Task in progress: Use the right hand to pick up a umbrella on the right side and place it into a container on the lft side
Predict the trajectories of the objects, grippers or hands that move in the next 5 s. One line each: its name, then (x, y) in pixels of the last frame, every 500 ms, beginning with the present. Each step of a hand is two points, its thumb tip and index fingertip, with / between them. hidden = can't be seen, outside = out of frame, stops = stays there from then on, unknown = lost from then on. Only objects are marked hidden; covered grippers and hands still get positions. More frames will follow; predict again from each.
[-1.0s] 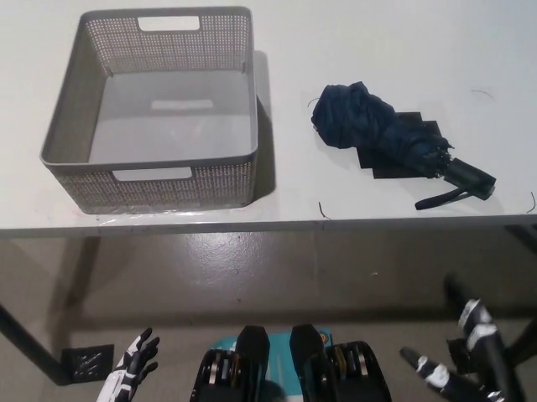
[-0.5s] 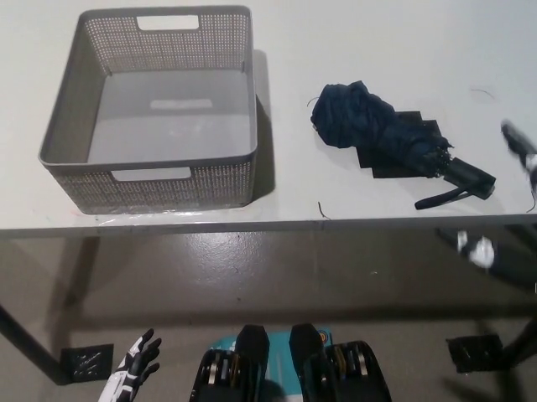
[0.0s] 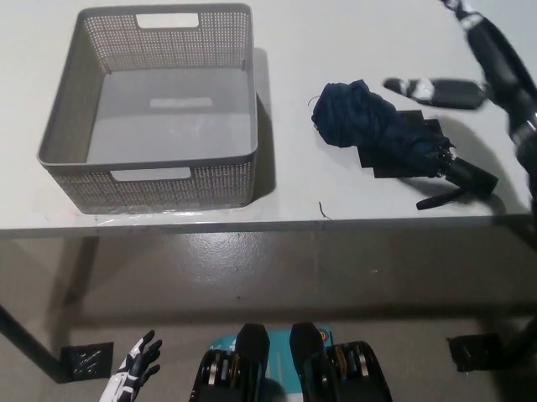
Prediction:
dark blue folded umbrella: (396, 139) (396, 139) (396, 139) (396, 139) (397, 138) (404, 131) (407, 74) (364, 3) (182, 9) (73, 42) (124, 80)
left robot hand: (134, 358)/(153, 332) (134, 358)/(154, 330) (136, 351)/(155, 325) (139, 341)/(159, 316) (142, 327)/(163, 301) (142, 322)/(162, 296) (141, 324)/(161, 298) (141, 330)/(161, 305) (146, 343)/(166, 318) (156, 346)/(177, 320) (168, 343)/(190, 317)
right robot hand: (385, 83)/(438, 0) (370, 57)/(415, 2) (366, 103)/(401, 57) (364, 148)/(398, 102) (368, 158)/(398, 110) (393, 144)/(412, 101) (394, 83)/(417, 55) (353, 0)/(370, 0) (163, 11)/(177, 0) (55, 62)/(68, 7) (109, 101)/(114, 31)

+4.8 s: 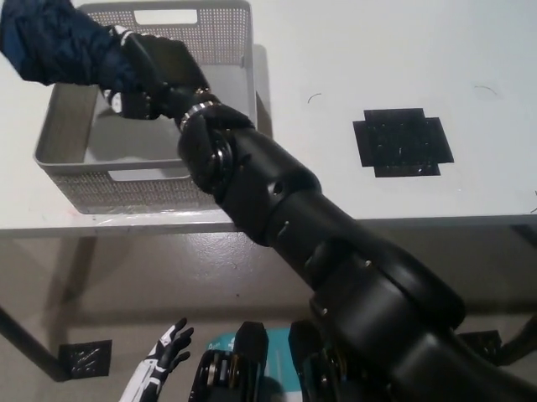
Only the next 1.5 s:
dark blue folded umbrella: (102, 66) (156, 102) (188, 101) (184, 100)
left robot hand: (164, 345)/(185, 319) (175, 341)/(197, 315) (180, 337)/(203, 311) (180, 337)/(202, 311)
right robot hand: (105, 90)/(109, 29) (116, 116)/(122, 34) (144, 82)/(158, 7) (256, 76)/(294, 0)

